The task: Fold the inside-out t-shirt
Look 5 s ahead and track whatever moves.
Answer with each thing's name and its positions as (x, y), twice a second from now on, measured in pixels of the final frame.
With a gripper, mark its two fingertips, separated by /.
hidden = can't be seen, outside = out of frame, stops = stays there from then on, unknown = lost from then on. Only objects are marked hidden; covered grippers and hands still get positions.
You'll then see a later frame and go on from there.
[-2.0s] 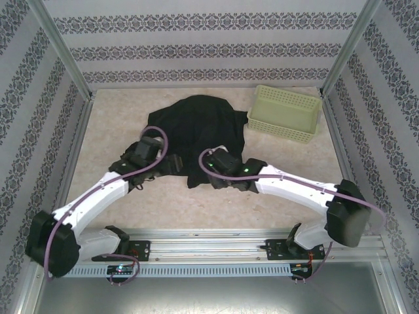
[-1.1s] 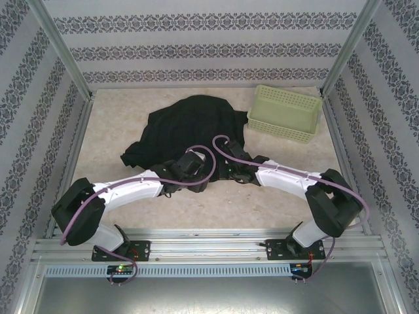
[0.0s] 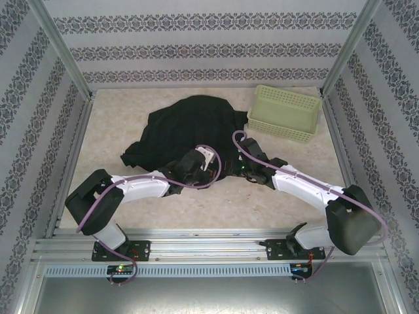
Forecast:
robot's left gripper: (213, 171)/(213, 171) (212, 165)/(212, 165) (207, 160)/(207, 160) (190, 164)/(199, 166) (189, 173)/(196, 175) (191, 171)/(192, 171) (194, 172)/(194, 172) (192, 170)/(200, 171) (185, 152)/(198, 152) (181, 159)/(194, 159) (180, 159)/(194, 159)
robot's right gripper: (228, 166)/(233, 167) (219, 182)/(225, 182) (211, 170)/(218, 170) (209, 161)/(217, 162) (206, 162)/(214, 163) (203, 168)/(210, 168) (210, 170)/(210, 170) (231, 188)/(231, 188) (241, 191)/(245, 192) (232, 184)/(241, 184) (238, 186)/(241, 186)

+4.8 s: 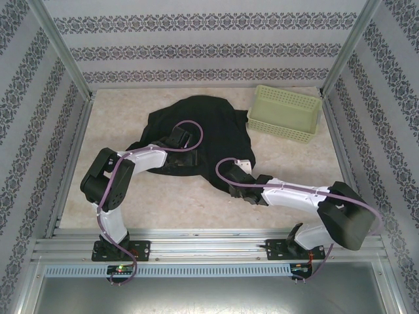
robot's left gripper: (181, 159)/(194, 159) (173, 159)/(187, 158) (168, 158)/(182, 157) (168, 158)/(182, 157) (168, 159)/(182, 157) (163, 159)/(177, 157) stops
robot's right gripper: (235, 185)/(243, 185) (246, 186)/(247, 186) (253, 187)/(262, 188) (246, 187)/(252, 188) (249, 188)/(251, 188) (258, 191)/(262, 191) (247, 189)/(253, 189) (234, 186)/(238, 185) (238, 188)/(243, 187) (244, 188)/(244, 188) (250, 186)/(250, 186)

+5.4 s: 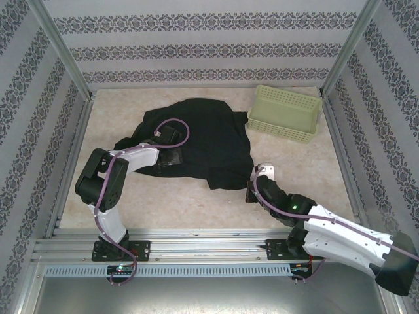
black t-shirt: (195, 143) (195, 143) (200, 152) (200, 152) (197, 127) (199, 134) (203, 150) (206, 162) (196, 144) (187, 127) (189, 140)
robot's left gripper: (162, 160)/(176, 158) (140, 157)/(158, 153) (121, 177)/(134, 169) (133, 194)/(143, 187) (120, 115)/(120, 115) (101, 90)/(101, 90) (113, 102)/(113, 102) (126, 113)/(126, 113) (85, 36)/(85, 36) (113, 134)/(113, 134) (127, 185)/(135, 176)
robot's right gripper: (251, 183)/(251, 183) (258, 169)/(258, 169) (275, 165)/(275, 165) (271, 163)/(271, 163) (294, 118)/(295, 119) (344, 80)/(344, 80) (297, 70)/(298, 70) (246, 91)/(246, 91) (275, 5)/(276, 6) (252, 108)/(252, 108) (268, 181)/(269, 181)

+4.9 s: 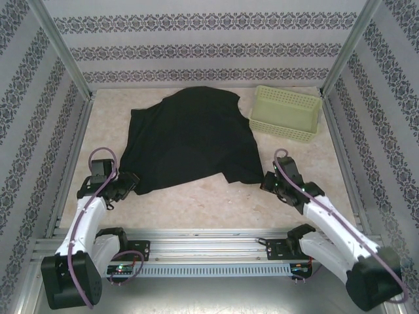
black t-shirt: (189, 139) (190, 145) (190, 145) (190, 157) (189, 169) (189, 176) (189, 178) (192, 178) (194, 184) (193, 192) (194, 190)
robot's left gripper: (130, 187)/(136, 181) (122, 134)/(135, 124) (138, 109)/(152, 104) (144, 119)/(144, 119) (141, 120)/(141, 120) (146, 160)/(146, 160) (147, 166)/(147, 166) (134, 149)/(134, 149) (137, 184)/(138, 182) (141, 158)/(153, 151) (194, 176)/(208, 176)
robot's right gripper: (266, 180)/(266, 180) (254, 151)/(268, 155) (229, 140)/(243, 142) (231, 161)/(246, 163) (223, 183)/(239, 182) (220, 117)/(236, 119) (220, 123)/(234, 123) (234, 116)/(234, 116) (260, 181)/(260, 181) (250, 163)/(264, 165) (230, 176)/(244, 177)

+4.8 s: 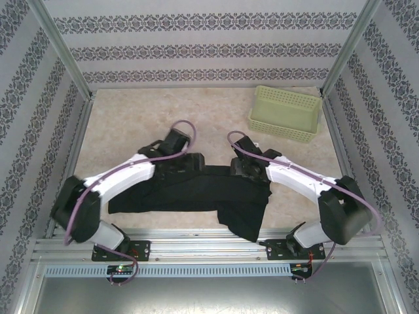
black t-shirt: (193, 192) (194, 187) (195, 182) (195, 189) (195, 190) stops
robot's left gripper: (186, 164)/(201, 163) (203, 179)/(206, 179) (193, 130)/(193, 130) (183, 194)/(193, 196) (195, 176)/(206, 178) (199, 182)/(199, 182) (203, 179)/(203, 179) (199, 178)/(199, 178) (195, 179)/(195, 179) (198, 177)/(198, 177) (200, 181)/(200, 181)
robot's right gripper: (236, 168)/(251, 169) (233, 181)/(233, 181) (229, 134)/(229, 134) (240, 197)/(240, 197) (235, 197)/(235, 197) (228, 178)/(238, 179) (212, 185)/(223, 185) (219, 179)/(219, 179) (227, 178)/(227, 178) (227, 183)/(237, 184) (219, 182)/(228, 182)

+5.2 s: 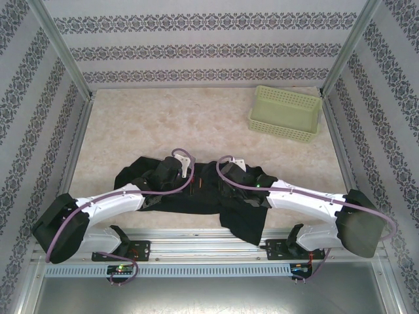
black t-shirt: (197, 192) (197, 192) (200, 189) (196, 189) (192, 190) (188, 190) stops
robot's left gripper: (200, 181)/(200, 181) (198, 179)/(201, 180) (191, 172)/(202, 171) (162, 169)/(172, 167) (169, 174)/(180, 172) (168, 174)/(181, 172) (175, 173)/(189, 172) (193, 180)/(198, 180) (188, 190)/(188, 190) (194, 196)/(194, 196) (196, 198)/(196, 198)
robot's right gripper: (224, 184)/(233, 183) (229, 186)/(229, 186) (239, 180)/(239, 180) (245, 180)/(245, 180) (208, 178)/(217, 178) (214, 174)/(214, 174) (212, 178)/(212, 178) (212, 181)/(212, 181) (220, 177)/(221, 177) (204, 186)/(215, 184) (205, 191)/(205, 191)

